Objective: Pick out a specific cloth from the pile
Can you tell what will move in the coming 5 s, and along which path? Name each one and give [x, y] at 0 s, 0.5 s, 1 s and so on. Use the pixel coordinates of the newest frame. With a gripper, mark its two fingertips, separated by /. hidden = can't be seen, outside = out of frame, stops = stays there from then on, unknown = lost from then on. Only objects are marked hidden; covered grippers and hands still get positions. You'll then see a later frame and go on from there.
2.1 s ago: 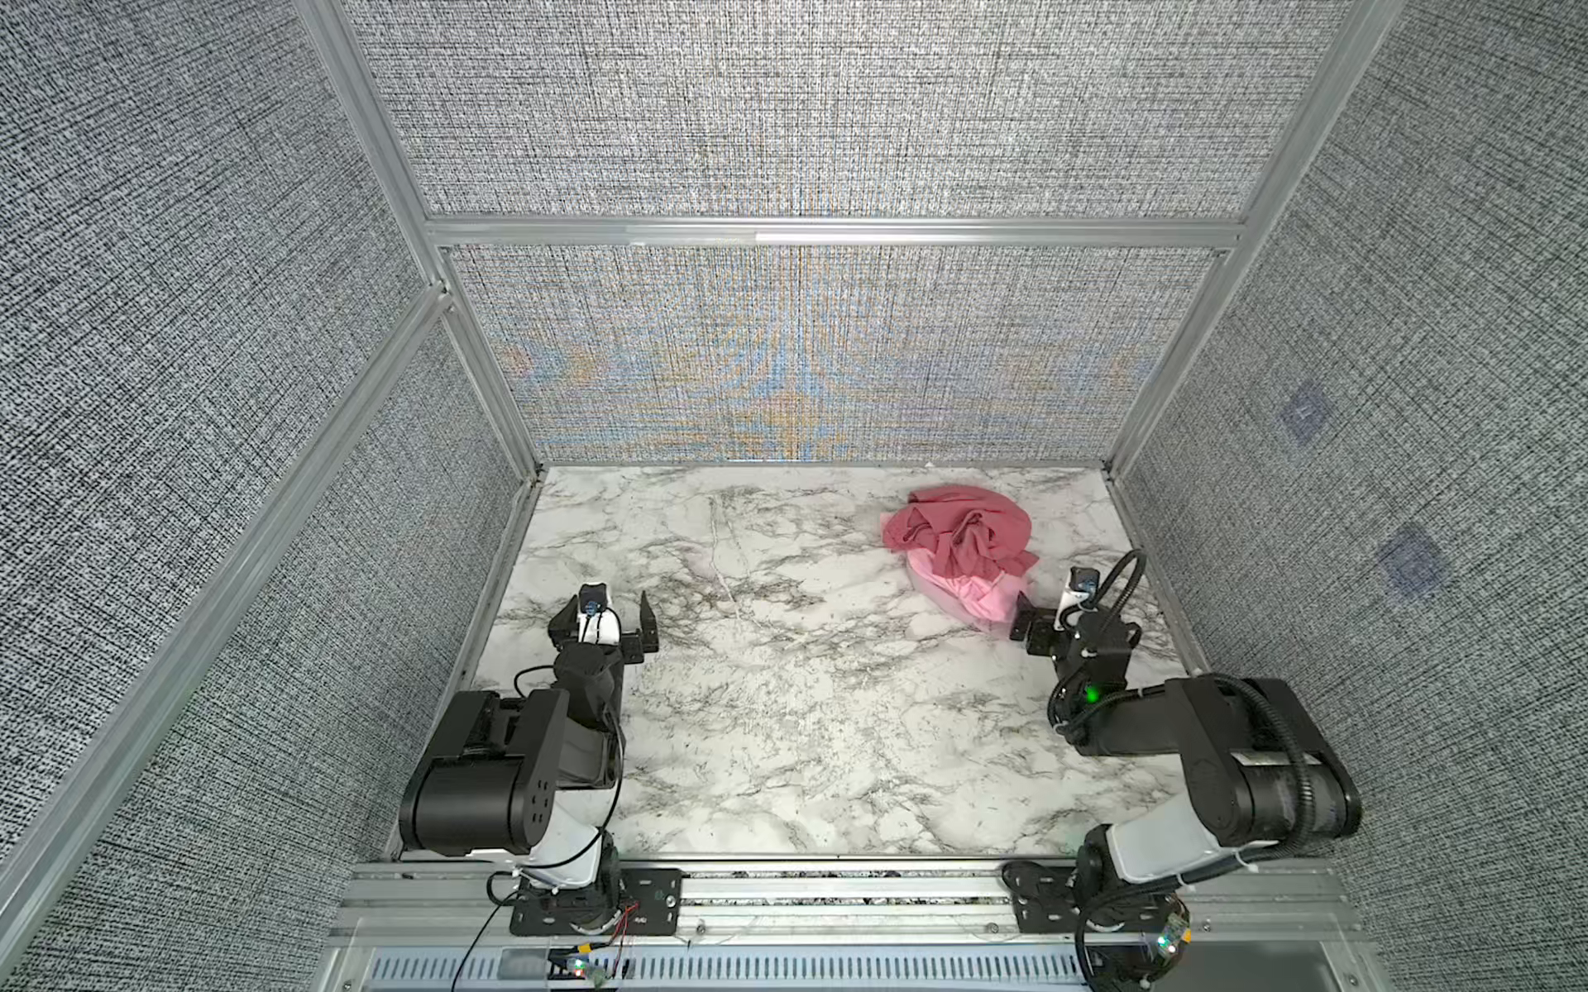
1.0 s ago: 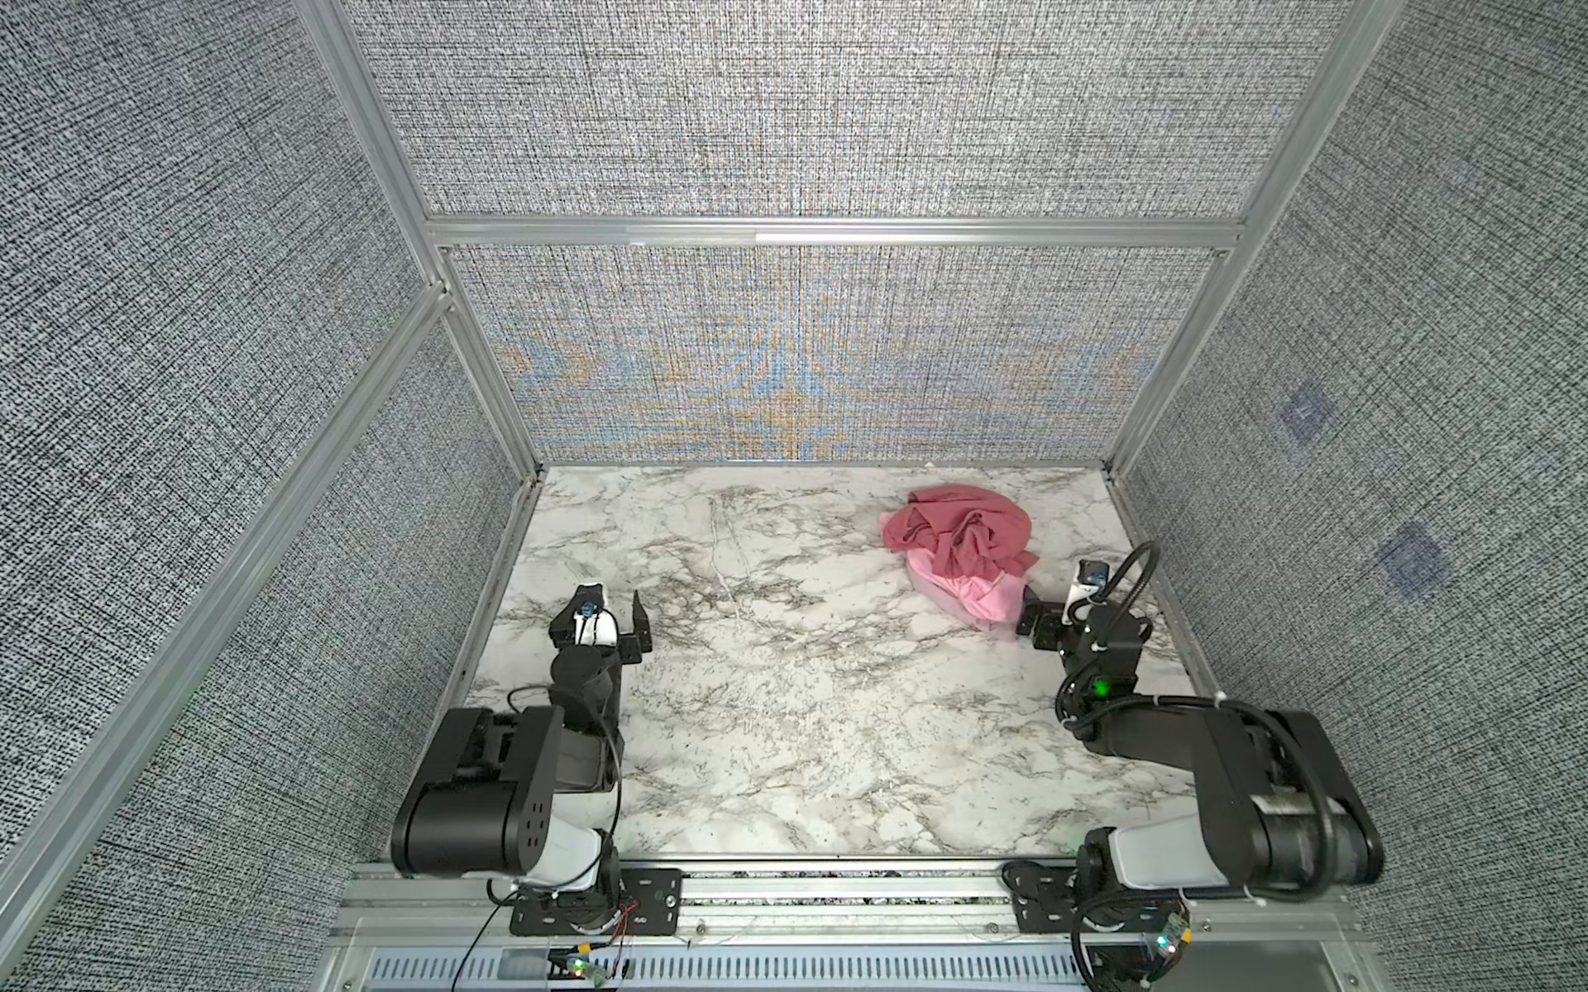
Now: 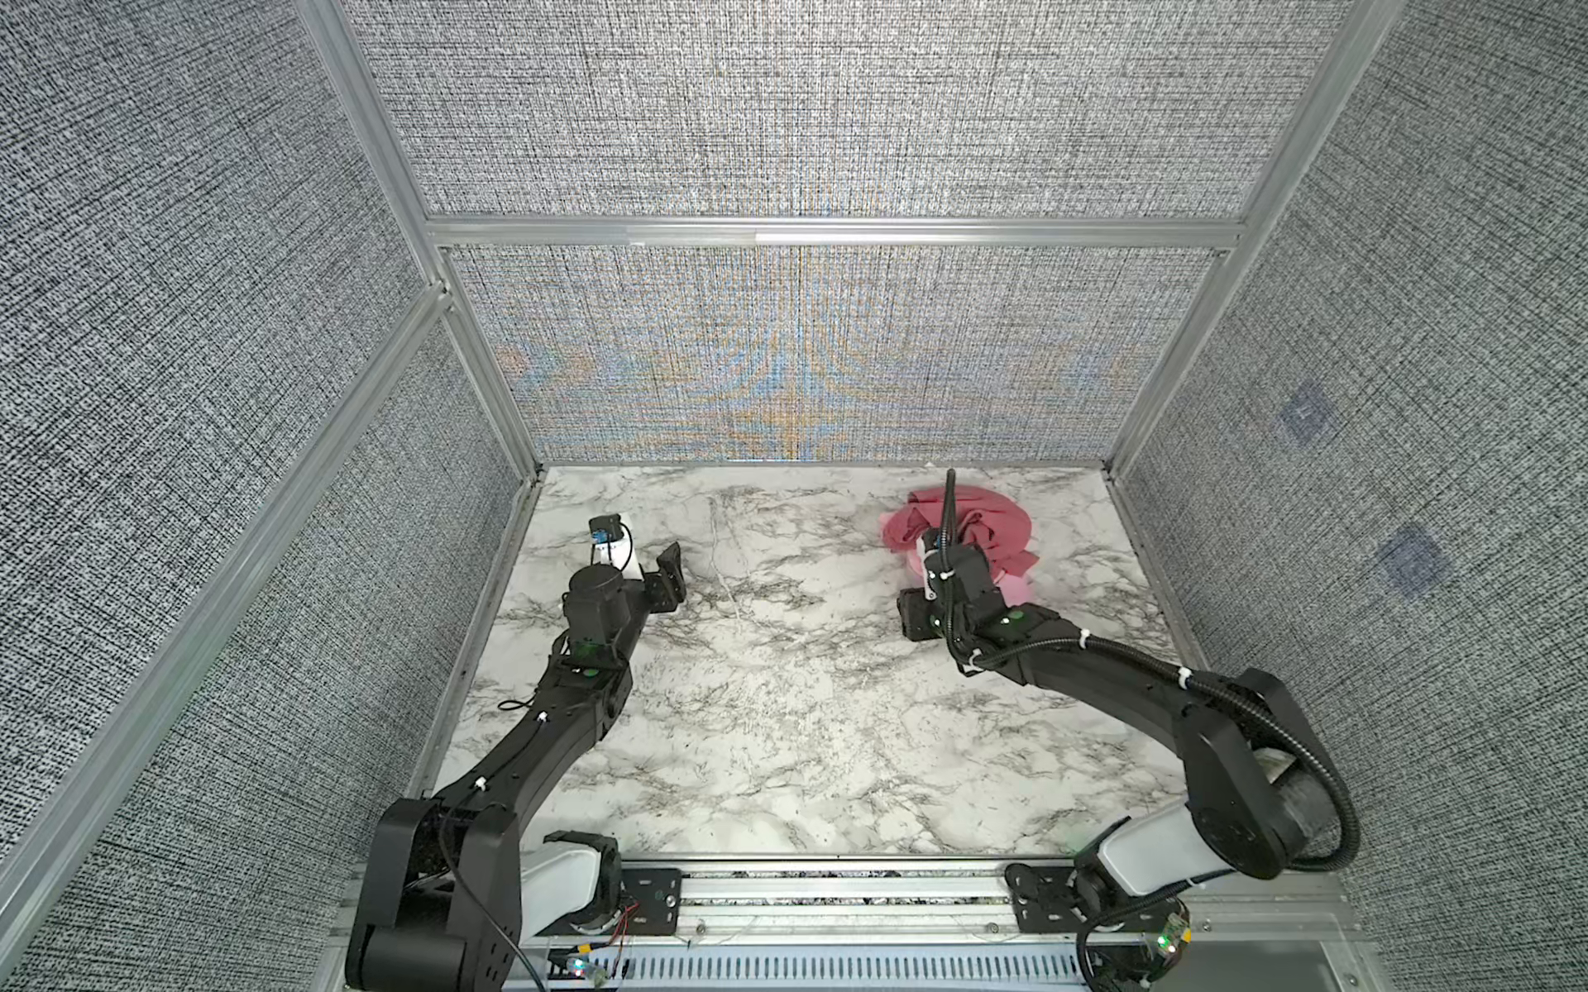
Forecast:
robot's right gripper: [901, 601]/[934, 597] [986, 644]/[1016, 652] [1009, 640]/[1032, 652] [1005, 629]/[1024, 640] [1009, 633]/[1018, 638] [1020, 623]/[1021, 624] [1036, 589]/[1037, 590] [1049, 524]/[1050, 525] [1028, 626]/[1047, 636] [1027, 635]/[1052, 653] [1035, 634]/[1037, 635]

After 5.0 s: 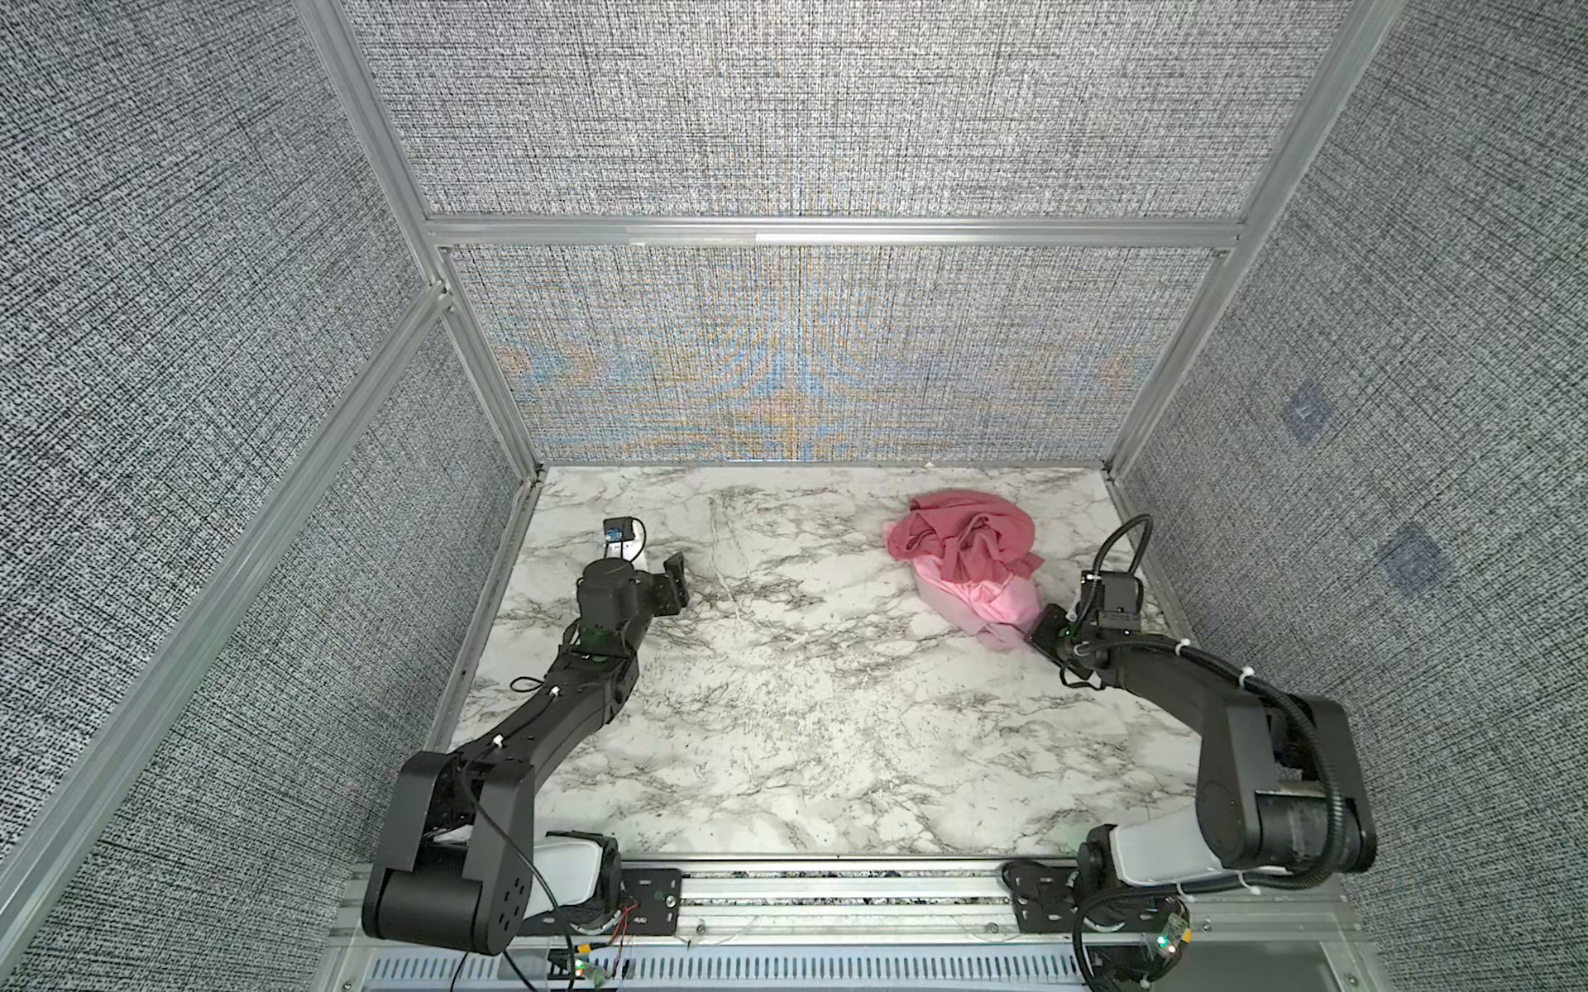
pale mauve cloth: [980, 610] [995, 605] [997, 639] [997, 642] [997, 642] [1005, 634] [1036, 600] [1054, 548] [1049, 502] [883, 493] [797, 543]
dark red cloth: [965, 533] [970, 536] [980, 552] [983, 558] [983, 558] [983, 557] [986, 554] [985, 566] stops
bright pink cloth: [985, 593] [990, 580] [1003, 611] [1005, 618] [1005, 618] [1008, 608] [1022, 570] [1043, 593] [1060, 637] stops
robot's left gripper: [638, 560]/[680, 556] [634, 557]/[677, 553] [627, 557]/[672, 553] [630, 566]/[674, 562] [634, 569]/[678, 565] [634, 566]/[678, 562] [630, 560]/[674, 556] [624, 551]/[670, 547] [614, 522]/[661, 516] [573, 486]/[629, 477] [520, 505]/[583, 490]
robot's right gripper: [1035, 634]/[1037, 635] [1061, 584]/[1063, 585] [1081, 506]/[1082, 507] [1050, 632]/[1080, 652] [1046, 671]/[1077, 693] [1057, 659]/[1059, 660] [1102, 547]/[1103, 548] [1133, 426]/[1134, 427] [1102, 327]/[1103, 327] [926, 319]/[926, 319] [769, 372]/[770, 372]

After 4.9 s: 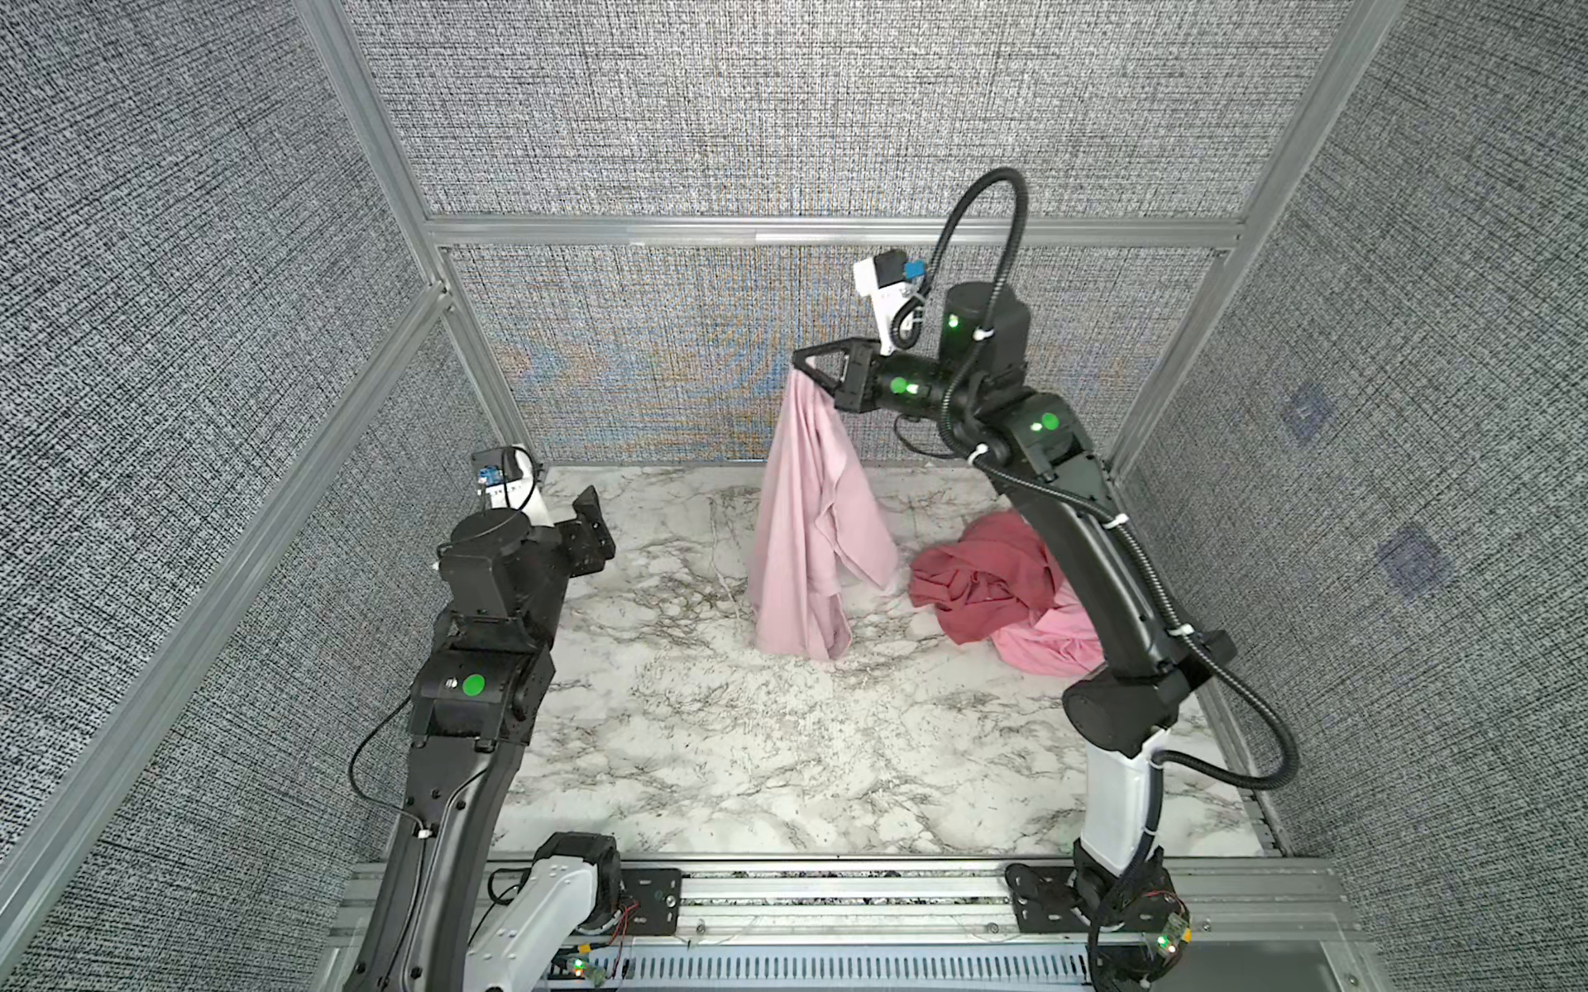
pale mauve cloth: [814, 528] [733, 599] [704, 613] [695, 618] [695, 618] [695, 618] [695, 617] [698, 615] [691, 618] [671, 620] [665, 622]
robot's left gripper: [530, 504]/[592, 491] [511, 502]/[577, 489] [523, 514]/[587, 501] [648, 528]/[693, 524] [806, 569]/[839, 575] [825, 600]/[853, 607] [828, 612]/[849, 617] [833, 590]/[836, 590] [739, 530]/[742, 530] [603, 579]/[606, 578] [574, 622]/[586, 614]
robot's right gripper: [798, 355]/[799, 355] [636, 505]/[637, 505] [595, 606]/[618, 596] [768, 553]/[793, 547] [959, 559]/[988, 564] [973, 577]/[1001, 585] [973, 580]/[1000, 587] [974, 578]/[1001, 586] [969, 565]/[996, 573] [961, 557]/[987, 564] [958, 552]/[984, 559]

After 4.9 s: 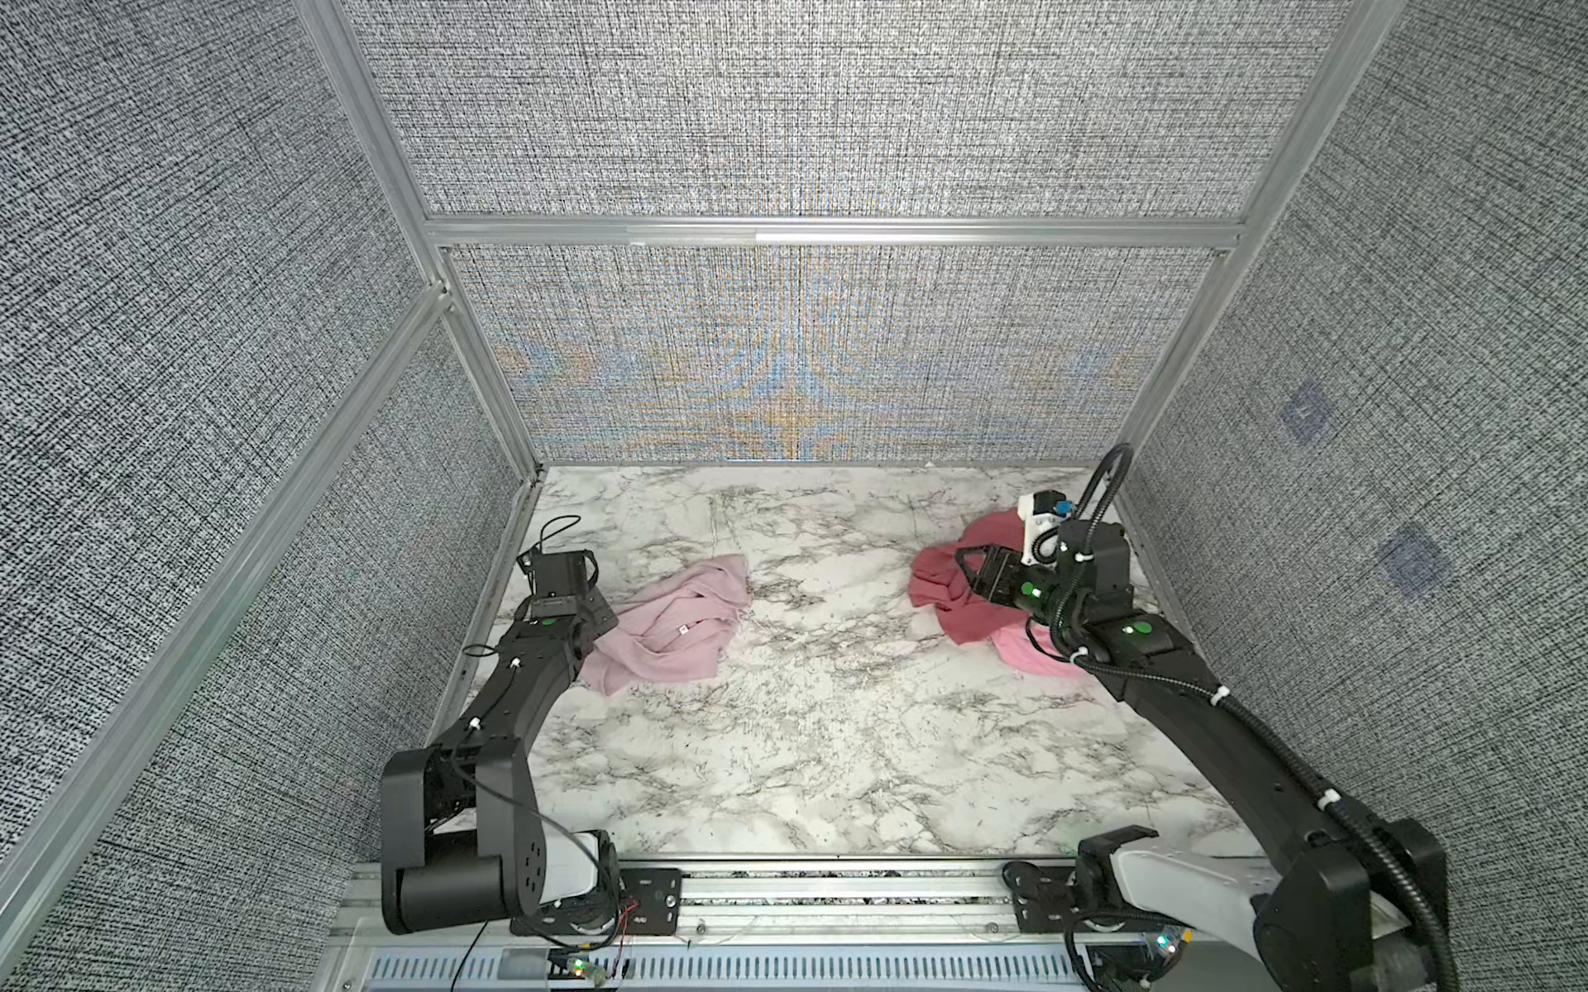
pale mauve cloth: [665, 622] [665, 622] [665, 622] [665, 624] [663, 631] [661, 637] [648, 624] [603, 585] [589, 587] stops
robot's left gripper: [579, 618]/[581, 616] [626, 560]/[668, 548] [716, 543]/[754, 545] [730, 568]/[731, 568] [683, 550]/[686, 550] [663, 653]/[665, 653] [669, 626]/[687, 619] [612, 581]/[630, 571] [604, 553]/[665, 537] [575, 589]/[642, 584] [571, 617]/[636, 609]
robot's right gripper: [958, 552]/[983, 559] [960, 557]/[986, 564] [957, 566]/[982, 574] [952, 563]/[977, 571] [959, 558]/[984, 566] [956, 559]/[981, 566] [961, 553]/[987, 560] [962, 549]/[989, 557] [1004, 525]/[1057, 538] [1046, 595]/[1107, 610] [1046, 616]/[1107, 630]

